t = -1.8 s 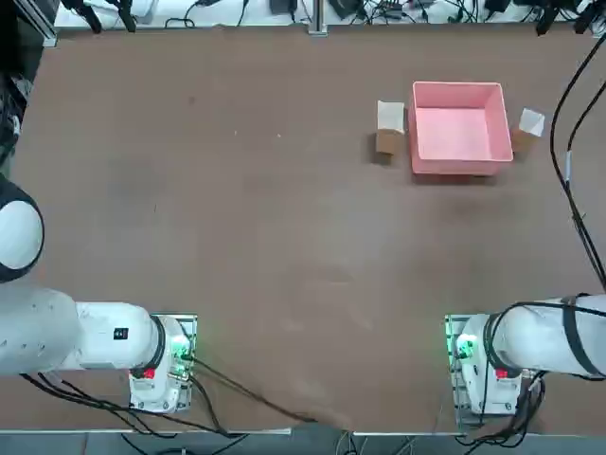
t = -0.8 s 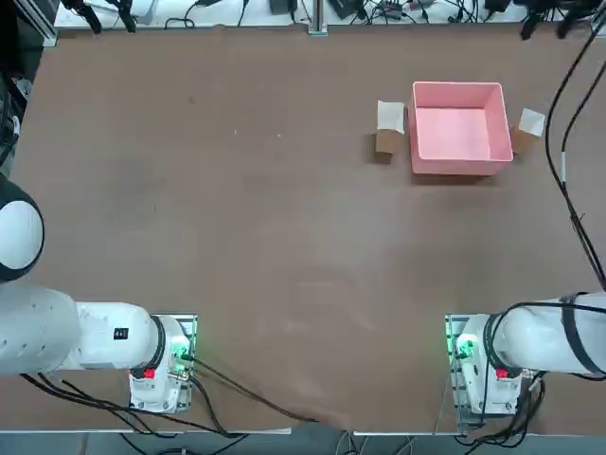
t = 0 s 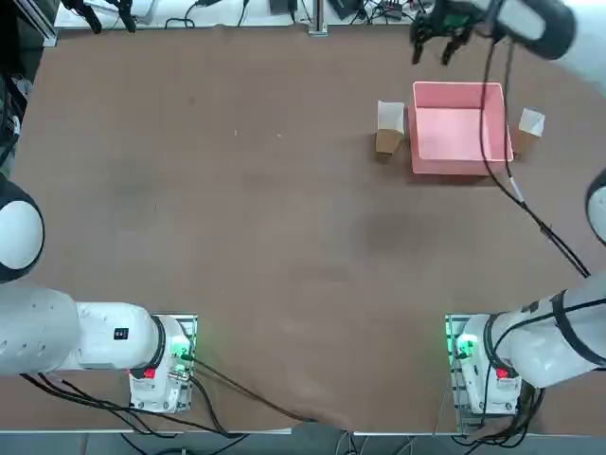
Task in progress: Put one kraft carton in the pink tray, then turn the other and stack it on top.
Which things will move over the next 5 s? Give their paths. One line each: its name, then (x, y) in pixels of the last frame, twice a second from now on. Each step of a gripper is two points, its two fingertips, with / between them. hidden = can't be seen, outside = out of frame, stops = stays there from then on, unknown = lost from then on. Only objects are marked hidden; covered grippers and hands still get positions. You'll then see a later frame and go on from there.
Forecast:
kraft carton with white top: (389, 128) (389, 128) (389, 128) (389, 128) (389, 128) (389, 127) (393, 107) (432, 76) (464, 70) (474, 92) (472, 108)
right gripper: (415, 64)/(444, 65) (371, 98)/(399, 96) (371, 113)/(396, 111) (371, 123)/(391, 121) (373, 127)/(385, 126) (375, 128)/(383, 126) (378, 108)/(384, 107) (418, 74)/(425, 71) (451, 65)/(458, 61) (462, 88)/(468, 83) (463, 108)/(467, 101)

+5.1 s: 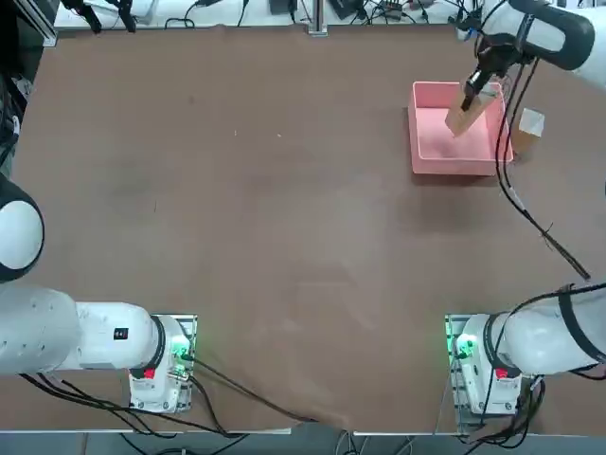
kraft carton with white top: (472, 109) (472, 108) (468, 111) (465, 115) (463, 120) (465, 130) (467, 135) stops
right gripper: (464, 110)/(468, 102) (472, 116)/(475, 106) (474, 123)/(476, 111) (472, 127)/(474, 116) (472, 132)/(472, 120) (472, 136)/(470, 115) (484, 123)/(481, 96) (505, 101)/(506, 75) (526, 106)/(535, 88) (535, 109)/(558, 97) (532, 109)/(555, 105)

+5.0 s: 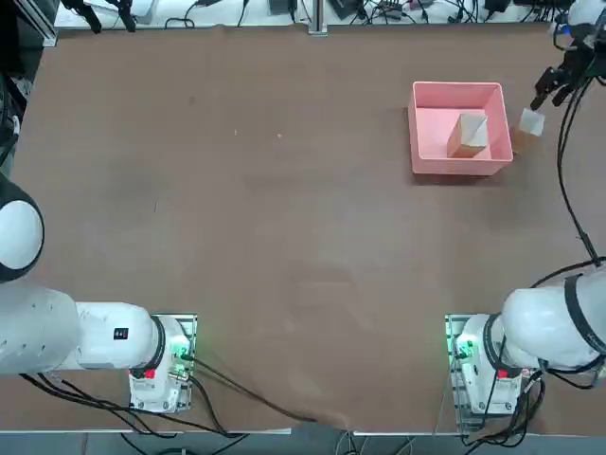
kraft carton with white top: (526, 131) (526, 131) (526, 131) (526, 131) (526, 131) (526, 131) (526, 131) (529, 124) (538, 99) (541, 81) (526, 86)
right gripper: (532, 109)/(555, 105) (524, 110)/(546, 112) (521, 111)/(544, 113) (519, 112)/(541, 114) (517, 114)/(539, 116) (512, 121)/(533, 124) (515, 125)/(526, 127) (523, 118)/(532, 116) (531, 93)/(540, 89) (534, 75)/(542, 70) (523, 81)/(530, 75)

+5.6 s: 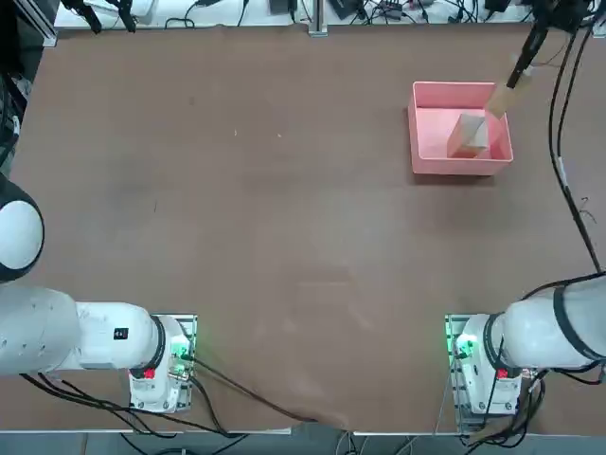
kraft carton with white top: (508, 92) (495, 111) (486, 118) (480, 116) (477, 115) (473, 119) (469, 133) stops
right gripper: (509, 87)/(514, 82) (498, 115)/(502, 106) (490, 128)/(493, 117) (487, 126)/(490, 115) (483, 125)/(485, 113) (480, 128)/(481, 114) (484, 130)/(483, 106) (490, 115)/(493, 87) (474, 92)/(480, 70) (441, 78)/(459, 60) (432, 65)/(460, 55)

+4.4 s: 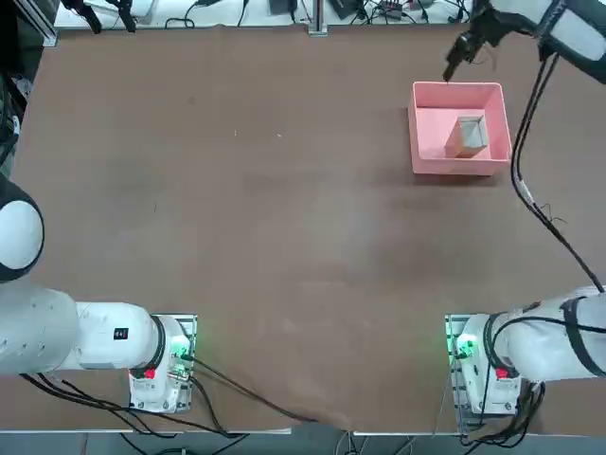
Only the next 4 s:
right gripper: (446, 81)/(461, 61) (424, 71)/(452, 59) (455, 46)/(486, 43) (491, 28)/(526, 28) (520, 27)/(557, 29) (534, 28)/(573, 29) (538, 30)/(577, 30) stops

